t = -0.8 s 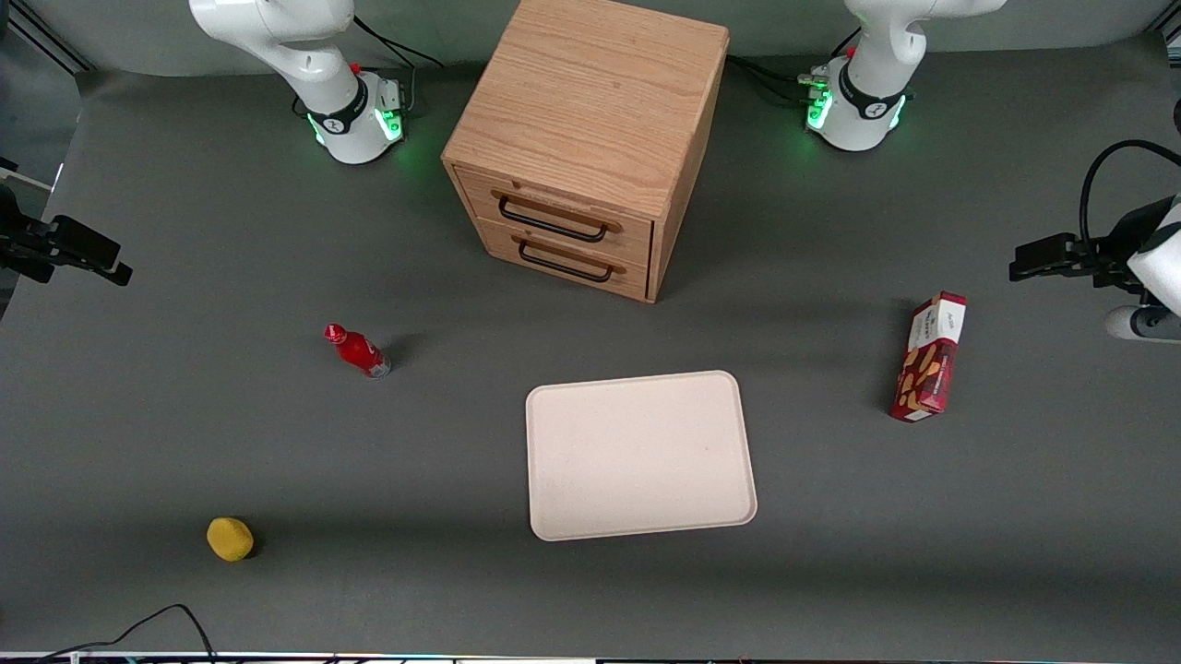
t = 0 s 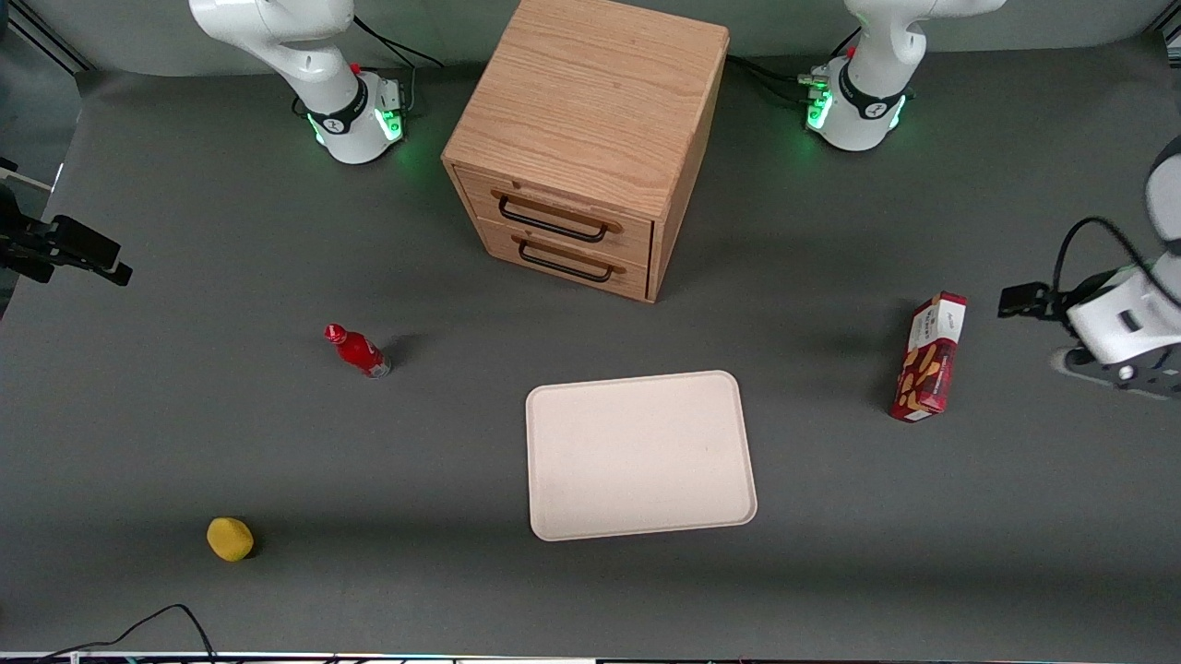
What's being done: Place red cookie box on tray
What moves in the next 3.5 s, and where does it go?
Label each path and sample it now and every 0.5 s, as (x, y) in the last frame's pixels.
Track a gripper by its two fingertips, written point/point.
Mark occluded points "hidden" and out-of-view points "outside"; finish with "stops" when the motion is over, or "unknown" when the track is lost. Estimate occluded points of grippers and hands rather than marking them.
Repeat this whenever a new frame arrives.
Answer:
red cookie box: (928, 358) (928, 358) (928, 361) (982, 351) (865, 344) (790, 398) (729, 447) (720, 450)
right gripper: (998, 312)/(1004, 293) (928, 341)/(931, 320) (921, 354)/(925, 337) (980, 352)/(986, 336) (858, 349)/(860, 334) (781, 401)/(781, 386) (733, 437)/(732, 422) (784, 397)/(788, 380)

